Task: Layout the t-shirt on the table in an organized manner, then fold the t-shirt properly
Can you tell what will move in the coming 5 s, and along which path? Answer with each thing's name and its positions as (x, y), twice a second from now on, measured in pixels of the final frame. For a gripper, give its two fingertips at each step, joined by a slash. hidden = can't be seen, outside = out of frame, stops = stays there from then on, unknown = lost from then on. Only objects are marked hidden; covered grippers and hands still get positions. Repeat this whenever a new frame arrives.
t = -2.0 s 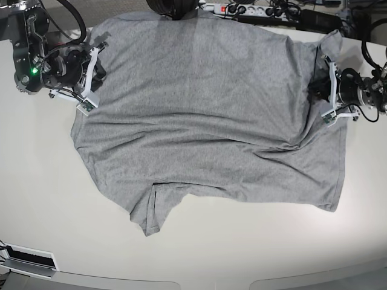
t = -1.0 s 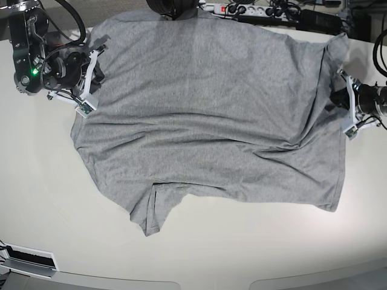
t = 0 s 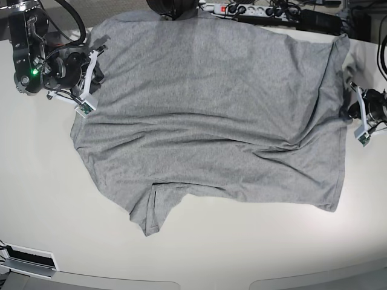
robot's left gripper: (354, 110)/(354, 110) (352, 127)/(352, 127) (344, 102)/(344, 102) (347, 108)/(347, 107) (355, 122)/(355, 121) (342, 108)/(342, 108) (343, 89)/(343, 89) (344, 91)/(344, 91) (360, 111)/(360, 111) (345, 120)/(345, 120) (315, 88)/(315, 88)
robot's right gripper: (100, 76)/(99, 76) (100, 76)/(99, 76) (100, 76)/(100, 76) (100, 75)/(100, 76) (100, 75)/(100, 76) (101, 75)/(101, 76) (102, 75)/(101, 75) (102, 75)/(101, 75) (106, 74)/(105, 74) (118, 90)/(118, 91) (120, 91)/(119, 92)

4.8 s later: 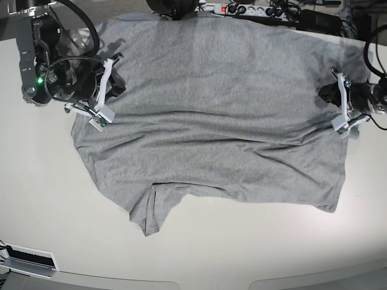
gray t-shirt: (211, 113) (206, 116) (201, 119) (197, 121) (192, 130) stops
robot's left gripper: (325, 92)/(325, 92) (304, 85)/(304, 85) (304, 91)/(303, 91) (303, 107)/(303, 106) (300, 125)/(300, 125) (316, 135)/(315, 135) (365, 117)/(365, 117) (358, 83)/(354, 84) (357, 82)/(352, 83) (352, 74)/(346, 77) (342, 73)/(336, 77)
robot's right gripper: (126, 90)/(125, 90) (120, 85)/(120, 85) (94, 98)/(93, 98) (93, 106)/(92, 106) (87, 132)/(86, 132) (92, 135)/(92, 135) (78, 93)/(77, 94) (83, 70)/(65, 70) (96, 78)/(86, 76) (94, 70)/(93, 70) (95, 69)/(94, 69)

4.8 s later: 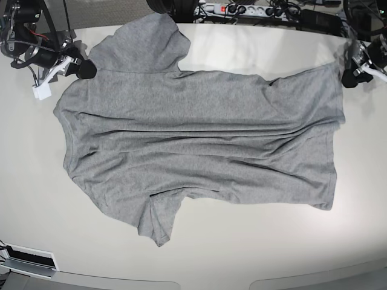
gray t-shirt: (191, 132) (191, 128) (192, 124) (192, 120) (192, 116) (192, 109) (195, 103) (195, 110) (194, 126) (193, 132) (193, 135)
robot's left gripper: (352, 75)/(346, 79) (326, 76)/(321, 78) (331, 77)/(330, 77) (333, 61)/(333, 60) (338, 56)/(337, 56) (336, 41)/(335, 41) (356, 31)/(356, 31) (359, 56)/(359, 56) (361, 86)/(360, 86) (370, 93)/(369, 93) (355, 103)/(355, 103)
robot's right gripper: (94, 70)/(93, 69) (95, 69)/(94, 68) (71, 75)/(69, 75) (74, 56)/(72, 57) (71, 60)/(69, 61) (66, 40)/(64, 41) (65, 35)/(64, 36) (67, 45)/(65, 47) (67, 75)/(64, 76) (74, 87)/(72, 89) (77, 100)/(75, 102)

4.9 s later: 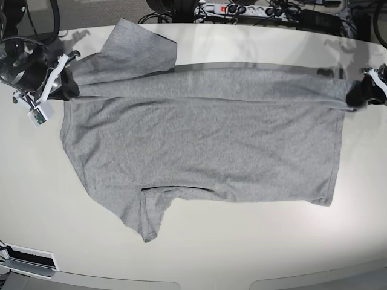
gray t-shirt: (193, 134) (193, 138) (193, 138) (193, 138) (193, 138) (194, 141) (195, 144) stops
robot's left gripper: (354, 98)/(353, 98) (364, 114)/(349, 106) (362, 113)/(347, 106) (360, 113)/(346, 106) (360, 113)/(346, 106) (360, 113)/(346, 106) (360, 113)/(346, 106) (363, 115)/(349, 107) (361, 115)/(347, 102) (348, 121)/(334, 101) (332, 116)/(320, 96)
robot's right gripper: (80, 95)/(78, 97) (82, 111)/(63, 122) (105, 58)/(87, 70) (114, 52)/(95, 55) (132, 47)/(131, 47) (134, 87)/(133, 88) (123, 128)/(122, 129) (127, 175)/(104, 185) (137, 162)/(126, 174) (126, 81)/(112, 103) (121, 55)/(106, 76)

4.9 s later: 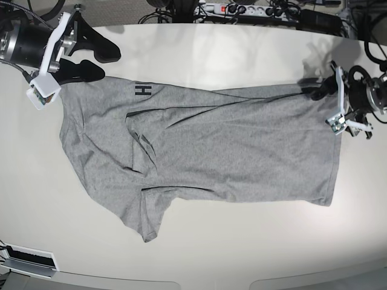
robot's left gripper: (331, 116)/(320, 95) (326, 111)/(317, 95) (314, 102)/(309, 93) (315, 111)/(314, 111) (315, 134)/(315, 133) (341, 182)/(326, 166) (321, 133)/(318, 128) (341, 132)/(330, 121) (340, 139)/(339, 138) (349, 166)/(346, 163) (333, 152)/(332, 151)
robot's right gripper: (121, 55)/(106, 75) (121, 55)/(106, 76) (121, 55)/(106, 76) (121, 55)/(106, 76) (121, 56)/(106, 76) (121, 56)/(106, 76) (103, 83)/(87, 101) (102, 82)/(86, 101) (102, 82)/(86, 101) (103, 83)/(86, 102) (97, 117)/(96, 118)

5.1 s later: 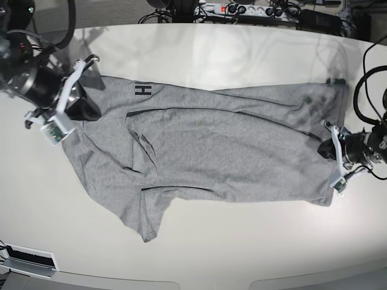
gray t-shirt: (195, 145) (195, 145) (195, 146) (195, 146) (197, 144) (197, 137) (194, 125) (192, 114) (188, 107) stops
robot's left gripper: (325, 146)/(325, 145) (317, 102)/(317, 102) (323, 101)/(323, 100) (323, 101)/(323, 100) (324, 89)/(324, 88) (327, 76)/(327, 76) (326, 68)/(326, 68) (328, 70)/(328, 69) (332, 62)/(332, 61) (333, 39)/(332, 39) (340, 78)/(339, 78)
robot's right gripper: (105, 114)/(104, 114) (100, 107)/(99, 107) (100, 107)/(100, 107) (90, 99)/(90, 99) (84, 95)/(83, 96) (82, 87)/(81, 87) (86, 67)/(85, 67) (87, 34)/(87, 34) (78, 33)/(77, 34) stops

